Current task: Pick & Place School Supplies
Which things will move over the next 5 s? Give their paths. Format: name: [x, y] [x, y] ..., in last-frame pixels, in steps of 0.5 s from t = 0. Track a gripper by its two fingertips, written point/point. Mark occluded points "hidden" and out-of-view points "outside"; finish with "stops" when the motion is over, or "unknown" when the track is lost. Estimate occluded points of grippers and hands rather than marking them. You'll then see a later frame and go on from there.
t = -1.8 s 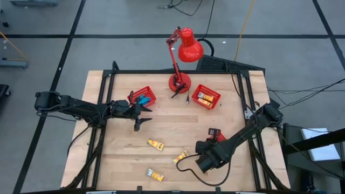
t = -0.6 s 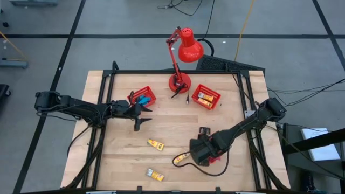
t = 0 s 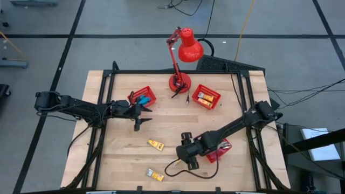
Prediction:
yellow glue tube: [180, 157] [179, 151] [178, 145] [177, 138] [194, 102] hidden hidden hidden [204, 97] stops
robot's right gripper: [183, 158]/[181, 150] [183, 162]/[181, 154] [181, 157]/[181, 153] [179, 139]/[179, 138] [196, 103]/[196, 101] [210, 99]/[210, 97] [205, 100]/[207, 94] [186, 114]/[188, 106] [166, 141]/[167, 133] [156, 147]/[157, 139] [156, 150]/[157, 142]

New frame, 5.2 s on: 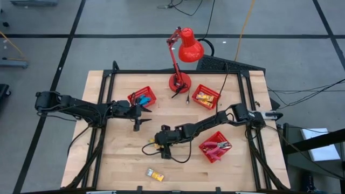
yellow glue tube: [155, 144] [154, 145] [156, 142] [172, 119] [197, 98] [205, 93] [206, 92] [206, 92] hidden hidden [206, 91]
robot's left gripper: [152, 112]/[152, 120] [152, 112]/[152, 119] [152, 112]/[152, 119] [152, 118]/[151, 126] [149, 140]/[146, 147] [153, 161]/[149, 168] [155, 172]/[151, 180] [157, 177]/[152, 185] [157, 174]/[153, 182] [157, 168]/[153, 177] [156, 171]/[155, 172]
robot's right gripper: [156, 150]/[157, 142] [157, 151]/[157, 144] [158, 147]/[159, 143] [174, 123]/[175, 119] [201, 100]/[202, 98] [210, 98]/[210, 96] [209, 95]/[210, 93] [208, 95]/[210, 90] [206, 94]/[210, 87] [205, 96]/[210, 88] [201, 104]/[205, 96]

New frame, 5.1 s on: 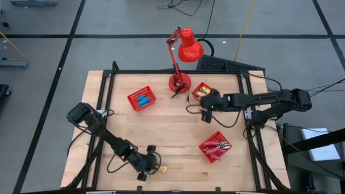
yellow glue tube with grey cap: [158, 168] [170, 148] [175, 140] [180, 133] [182, 132] [182, 130] [184, 127] [192, 114] [199, 100] [203, 95] [204, 93]
robot's left gripper: [158, 167]/[158, 169] [170, 147]/[170, 149] [176, 138]/[176, 140] [179, 131]/[179, 132] [182, 130]/[182, 132] [182, 131]/[181, 132] [181, 126]/[179, 133] [172, 124]/[170, 132] [162, 122]/[161, 130] [155, 123]/[154, 131] [149, 125]/[148, 133]
robot's right gripper: [199, 108]/[202, 100] [189, 132]/[189, 123] [182, 140]/[182, 131] [181, 142]/[181, 133] [181, 139]/[181, 132] [180, 134]/[181, 133] [179, 133]/[179, 131] [186, 116]/[186, 114] [201, 93]/[202, 92] [206, 95]/[207, 94] [203, 96]/[206, 91]

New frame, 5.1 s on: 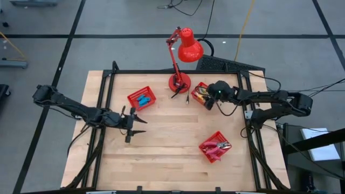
robot's left gripper: [148, 124]/[146, 132] [133, 140]/[128, 147] [127, 143]/[121, 150] [130, 137]/[125, 145] [134, 129]/[130, 137] [137, 116]/[137, 123] [138, 114]/[137, 122] [136, 112]/[135, 120] stops
robot's right gripper: [202, 96]/[205, 91] [203, 116]/[202, 108] [211, 132]/[209, 126] [217, 131]/[216, 127] [221, 125]/[220, 122] [217, 121]/[217, 120] [216, 122]/[216, 121] stops

